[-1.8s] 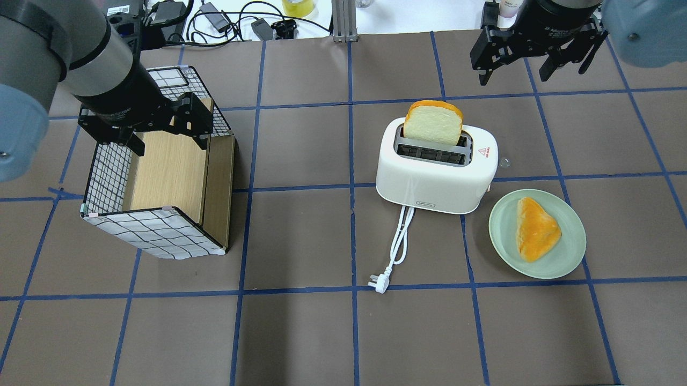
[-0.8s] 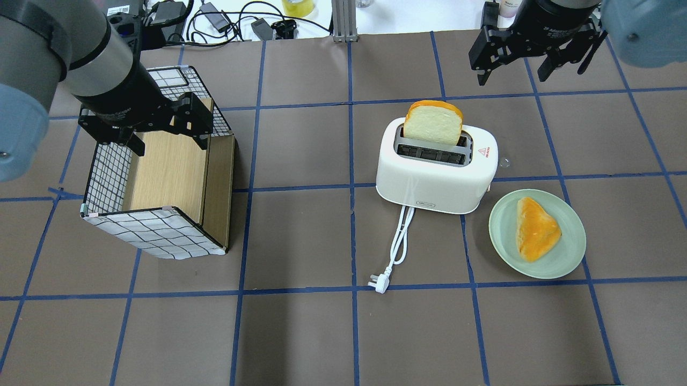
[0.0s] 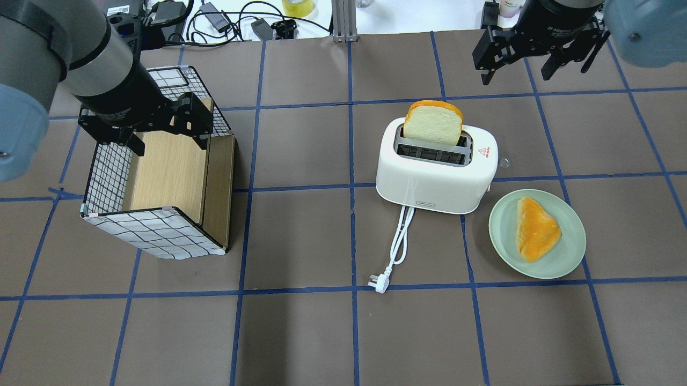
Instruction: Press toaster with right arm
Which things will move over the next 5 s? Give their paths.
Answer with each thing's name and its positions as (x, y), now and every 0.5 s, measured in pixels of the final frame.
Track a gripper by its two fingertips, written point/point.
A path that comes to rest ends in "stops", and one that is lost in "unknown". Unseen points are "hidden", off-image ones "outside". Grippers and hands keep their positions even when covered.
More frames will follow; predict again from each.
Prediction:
robot's right gripper: (487, 79)/(543, 75) (540, 74)/(587, 68) (564, 83)/(574, 81) (550, 117)/(550, 117) (547, 141)/(547, 141) (542, 153)/(542, 153) (524, 143)/(524, 143) (519, 135)/(519, 136) (504, 138)/(504, 138) (498, 154)/(498, 154) (504, 149)/(504, 149)

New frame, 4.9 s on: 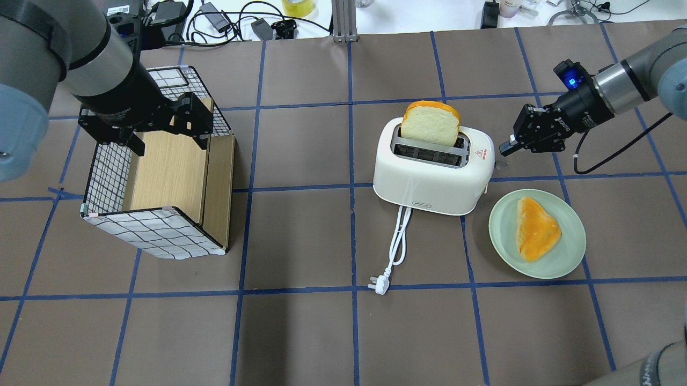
slice of white bread: (430, 128) (430, 128) (430, 128) (430, 130) (429, 135) (431, 143) (433, 149) (430, 141) (430, 131) stops
robot's right gripper: (502, 150)/(502, 150) (505, 152)/(505, 153) (506, 159)/(506, 160) (503, 165)/(503, 165) (502, 169)/(502, 169) (502, 172)/(502, 172) (500, 181)/(501, 181) (503, 178)/(503, 178) (531, 140)/(532, 141) (587, 101)/(593, 103) (581, 68)/(598, 71)

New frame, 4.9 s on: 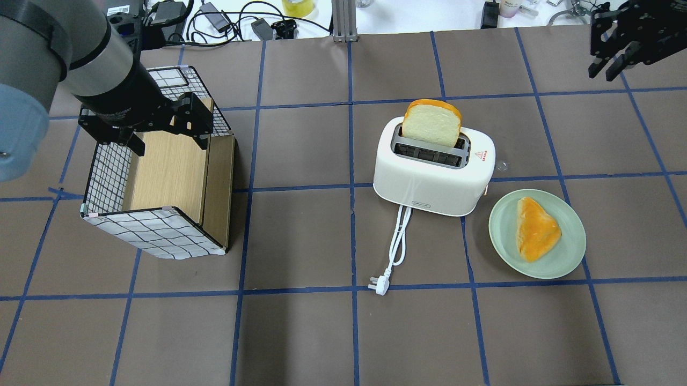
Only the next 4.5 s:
robot's right gripper: (597, 74)/(608, 76) (529, 55)/(581, 63) (485, 57)/(544, 63) (471, 66)/(529, 64) (475, 67)/(533, 64) (478, 59)/(537, 57) (465, 68)/(522, 72) (465, 71)/(521, 73) (476, 87)/(534, 87) (475, 91)/(533, 91)

